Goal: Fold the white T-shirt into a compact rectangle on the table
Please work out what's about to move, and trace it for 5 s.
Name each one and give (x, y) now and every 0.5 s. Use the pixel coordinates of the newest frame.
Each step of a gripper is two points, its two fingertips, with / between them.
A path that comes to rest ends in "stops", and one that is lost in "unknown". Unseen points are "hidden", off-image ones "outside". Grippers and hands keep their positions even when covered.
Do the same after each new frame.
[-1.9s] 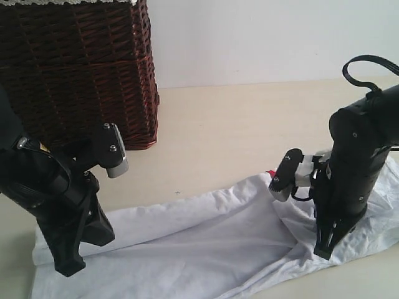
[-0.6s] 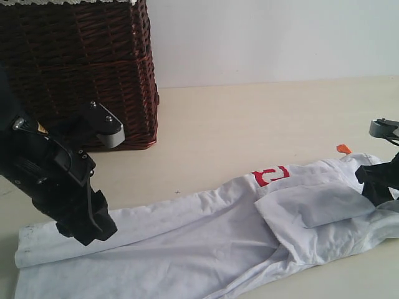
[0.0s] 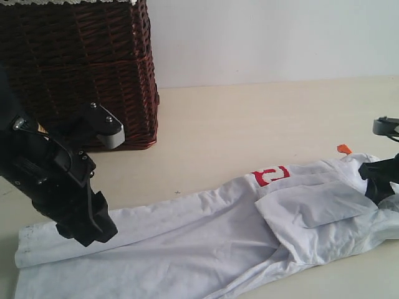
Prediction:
white T-shirt with red lettering: (204, 240) (204, 240) (203, 234) (188, 227) (133, 240) (88, 243) (87, 258) (87, 258) (117, 243) (177, 222) (198, 214)
robot's left gripper: (97, 213)/(112, 239) (100, 213)/(114, 239) (103, 212)/(119, 238) (64, 165)/(83, 182) outside outside outside outside outside (3, 123)/(28, 131) (16, 124)/(41, 131)
robot's right gripper: (365, 204)/outside (365, 209)/(384, 212) (371, 172)/(376, 173) (258, 155)/(264, 153) (67, 199)/(75, 195) (24, 220)/(38, 211) outside/(58, 263) (141, 210)/(172, 189) (190, 213)/(190, 213) (273, 187)/(273, 187) (209, 204)/(209, 204)

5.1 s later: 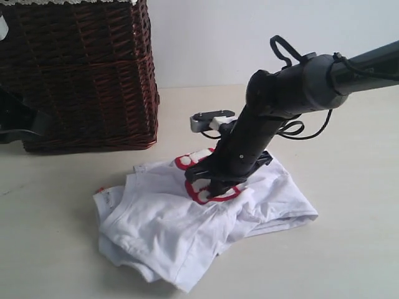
white T-shirt with red lettering: (199, 213) (254, 176) stops
robot's left gripper: (16, 124)/(41, 131) (19, 126)/(44, 132) (32, 129)/(33, 130) (6, 91)/(6, 91) outside outside outside outside outside outside outside
robot's right gripper: (217, 197)/(217, 196) (266, 170)/(266, 170) (272, 120)/(272, 120) (296, 74)/(296, 74) (338, 37)/(338, 37) (361, 4)/(361, 4) outside outside outside outside outside

